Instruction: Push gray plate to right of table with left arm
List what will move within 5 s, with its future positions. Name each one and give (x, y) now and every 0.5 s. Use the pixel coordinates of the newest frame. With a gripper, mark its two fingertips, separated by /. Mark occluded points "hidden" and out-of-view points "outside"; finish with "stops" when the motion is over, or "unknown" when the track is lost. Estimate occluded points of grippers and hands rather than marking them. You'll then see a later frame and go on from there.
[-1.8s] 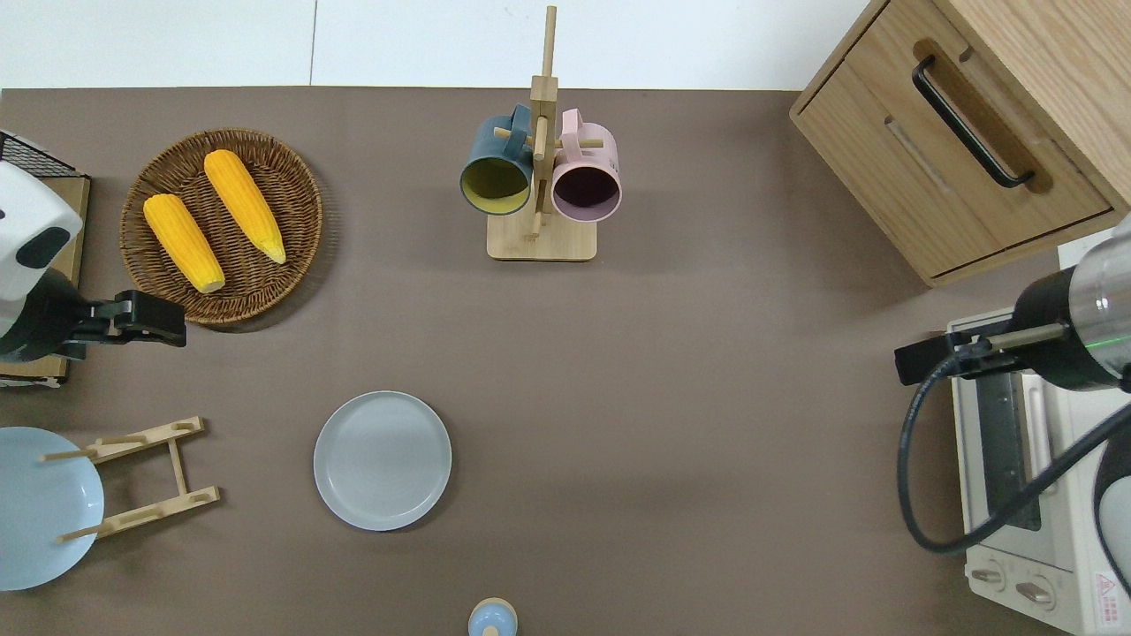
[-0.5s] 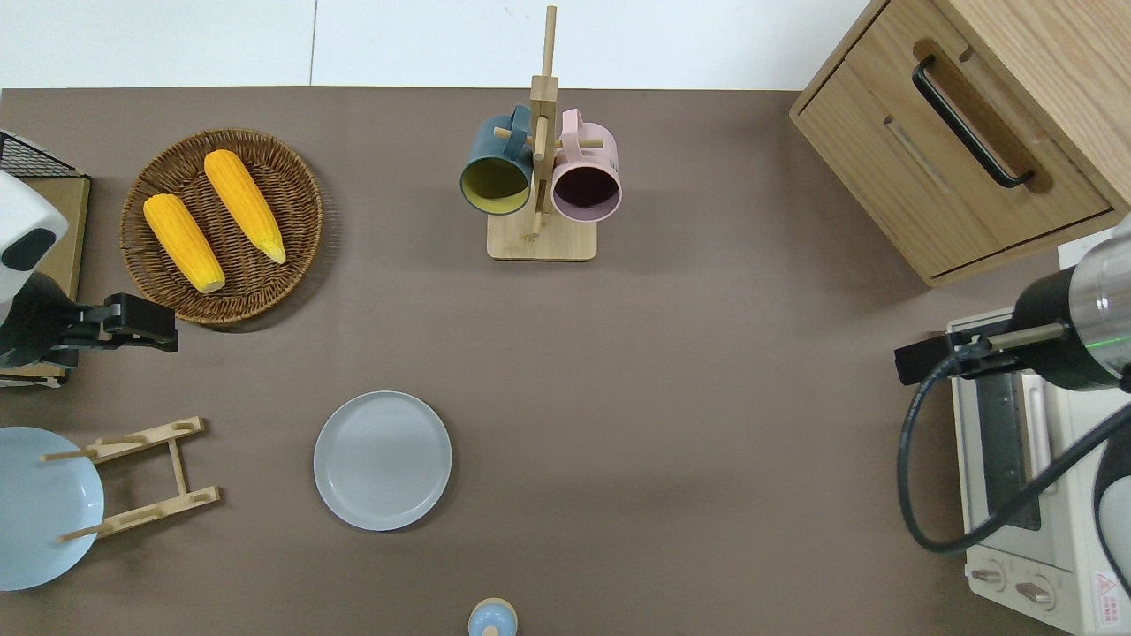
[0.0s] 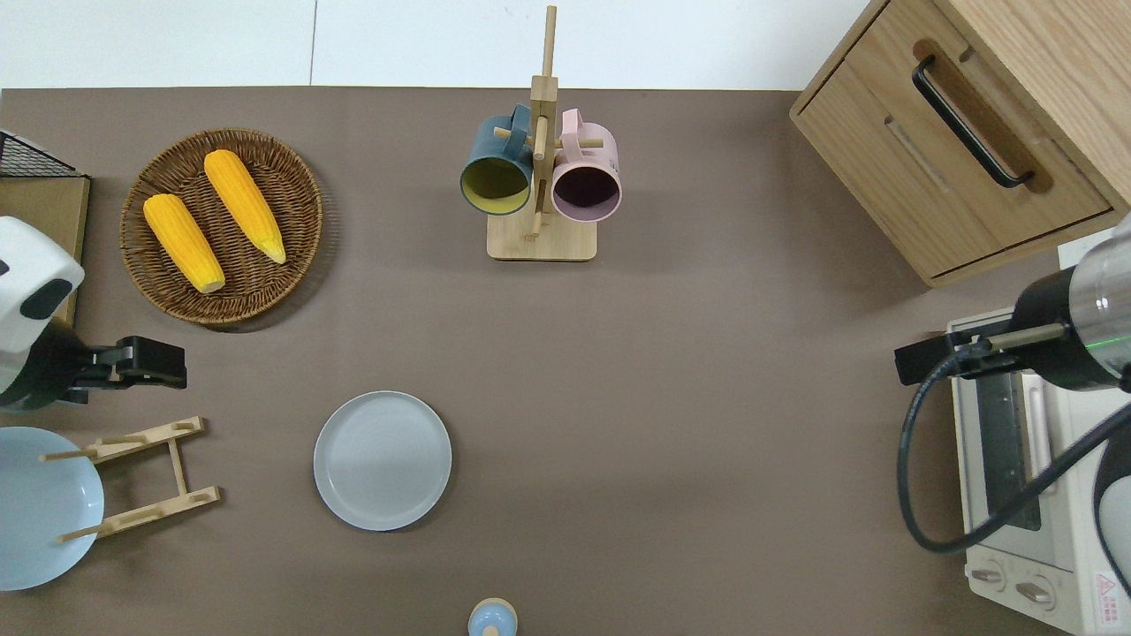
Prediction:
gray plate: (382, 461) (382, 461) (382, 461) (382, 461) (382, 461) (382, 461) (382, 461) (382, 461) (382, 461) (390, 455) (445, 446)
robot's left gripper: (182, 381)/(89, 397) (211, 436)/(125, 452) (299, 450)/(226, 468) (318, 457)/(249, 473) (346, 458)/(281, 475) (353, 465)/(291, 481) (333, 467)/(318, 471) (328, 467)/(322, 469) (326, 468)/(323, 468) (327, 468)/(324, 469) (387, 467)/(384, 469)

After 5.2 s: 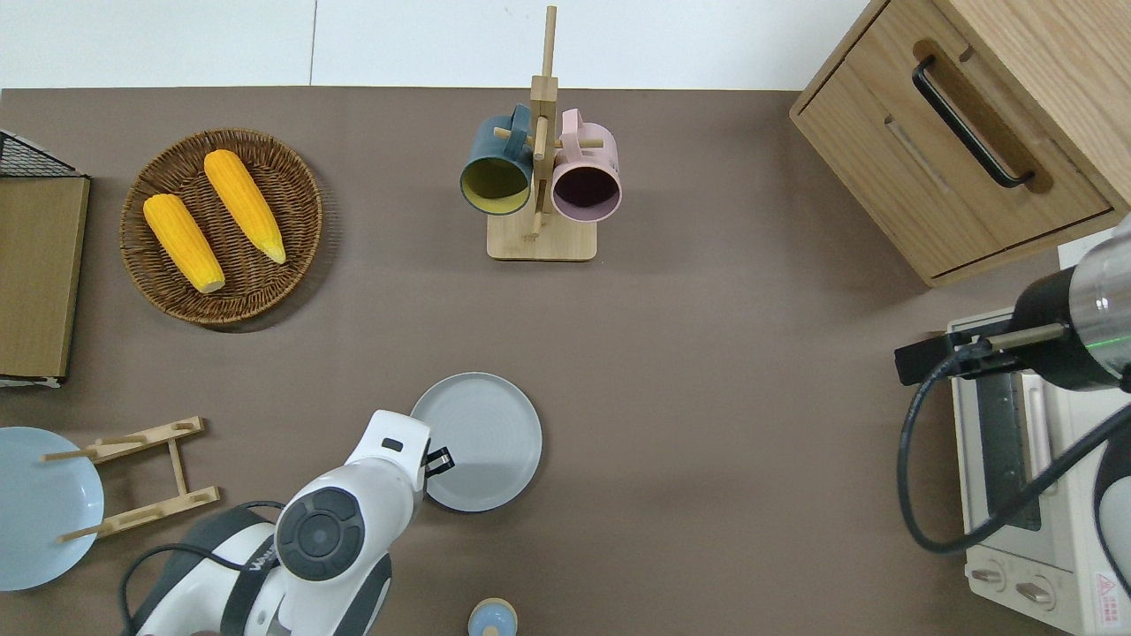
gray plate: (475, 442) (545, 434) (576, 431) (597, 428) (619, 426) stops
robot's left gripper: (422, 468)/(418, 470) (496, 467)/(493, 469) (547, 466)/(544, 469) (571, 464)/(568, 467) (591, 449)/(562, 472) (589, 437)/(536, 470) (537, 426)/(471, 449) (400, 418)/(320, 432) (290, 387)/(201, 400) (234, 356)/(134, 371) (216, 353)/(114, 368)

